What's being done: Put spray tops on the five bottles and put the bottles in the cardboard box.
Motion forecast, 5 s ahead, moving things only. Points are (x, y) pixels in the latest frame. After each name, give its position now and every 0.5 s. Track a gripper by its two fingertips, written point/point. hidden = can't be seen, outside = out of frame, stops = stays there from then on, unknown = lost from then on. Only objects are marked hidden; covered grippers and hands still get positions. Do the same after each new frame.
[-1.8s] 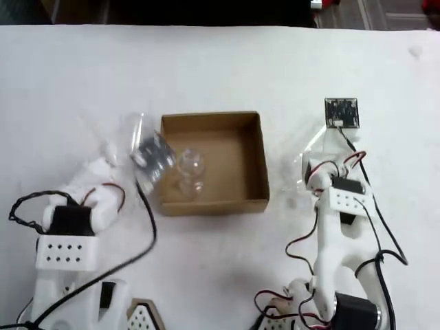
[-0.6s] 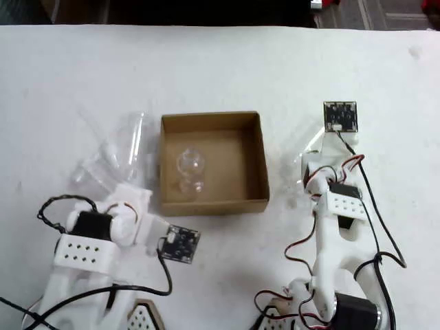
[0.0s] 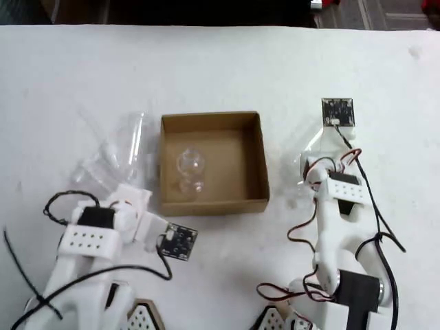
left gripper: (128, 195)/(120, 213) (128, 192)/(120, 210) (128, 190)/(119, 207) (128, 188)/(118, 205) (126, 190)/(118, 204) (126, 191)/(121, 200) (129, 185)/(124, 194) (135, 181)/(133, 191) (142, 178)/(141, 188) (142, 180)/(143, 190) (145, 178)/(146, 188)

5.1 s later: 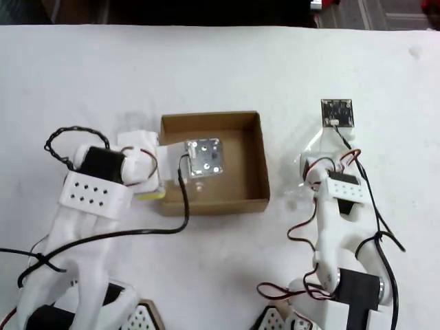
left gripper: (146, 177)/(147, 188) (147, 177)/(149, 188) (148, 175)/(151, 185) (148, 144)/(154, 153) (172, 97)/(183, 102) (211, 83)/(223, 86) (209, 97)/(221, 101) (209, 105)/(220, 109) (207, 105)/(219, 109) stops

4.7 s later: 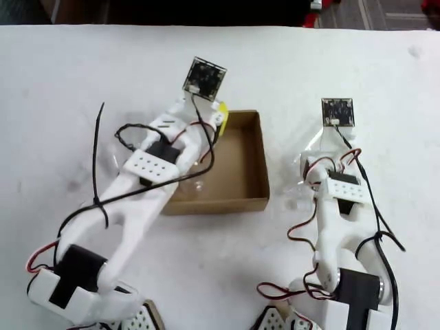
left gripper: (206, 107)/(218, 111) (203, 107)/(223, 110) (201, 107)/(227, 110) (195, 103)/(225, 108) (151, 82)/(185, 87) (90, 148)/(122, 157) (106, 170)/(137, 174) (115, 172)/(143, 172) (118, 172)/(144, 171) (121, 173)/(144, 169) (122, 173)/(141, 170)

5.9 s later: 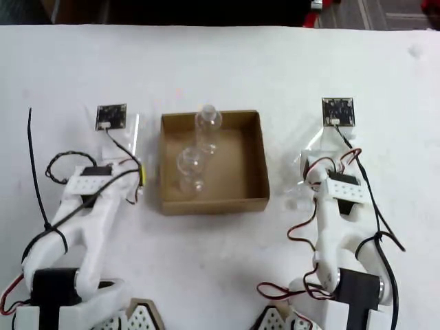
clear plastic bottle: (129, 144) (126, 127) (120, 136) (160, 159) (200, 182) (208, 179) (209, 170) (225, 195) (200, 151) (163, 120) (156, 125)
left gripper: (124, 173)/(135, 172) (118, 165)/(131, 164) (101, 175)/(114, 179) (130, 186)/(141, 193) (160, 197)/(168, 208) (168, 192)/(176, 204) (168, 186)/(177, 199) (190, 201)/(196, 216) (163, 170)/(174, 182) (141, 133)/(151, 142) (141, 126)/(149, 134)
right gripper: (322, 164)/(327, 164) (322, 164)/(327, 164) (322, 164)/(327, 164) (285, 165)/(290, 164) (249, 166)/(254, 163) (234, 171)/(239, 168) (239, 171)/(243, 167) (243, 164)/(247, 162) (289, 151)/(293, 151) (305, 147)/(309, 148) (303, 148)/(307, 148)

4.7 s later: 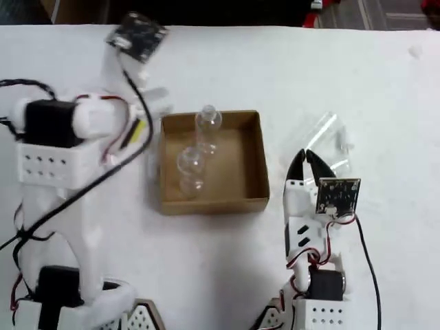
clear plastic bottle: (144, 110) (164, 135) (173, 142) (175, 137) (175, 136) (177, 129) (179, 127) stops
left gripper: (133, 116)/(142, 124) (146, 133)/(155, 142) (158, 131)/(166, 140) (166, 120)/(175, 129) (166, 119)/(177, 127) (167, 106)/(180, 116) (140, 105)/(155, 115) (106, 107)/(124, 117) (89, 119)/(108, 126) (98, 145)/(118, 147) (103, 161)/(124, 159)
right gripper: (303, 148)/(307, 149) (303, 147)/(307, 148) (304, 147)/(308, 148) (291, 151)/(296, 151) stops

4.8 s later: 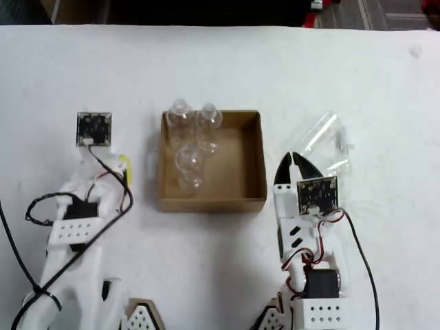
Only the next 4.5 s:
left gripper: (103, 161)/(124, 159) (103, 161)/(124, 159) (99, 159)/(121, 157) (92, 155)/(116, 154) (92, 152)/(117, 151) (101, 152)/(127, 152) (108, 154)/(132, 155) stops
right gripper: (289, 152)/(294, 152) (289, 152)/(294, 152) (286, 152)/(290, 152) (282, 153)/(286, 152) (283, 153)/(287, 152) (288, 153)/(292, 152) (289, 155)/(293, 154) (285, 158)/(289, 156) (310, 146)/(315, 142) (319, 140)/(322, 135)

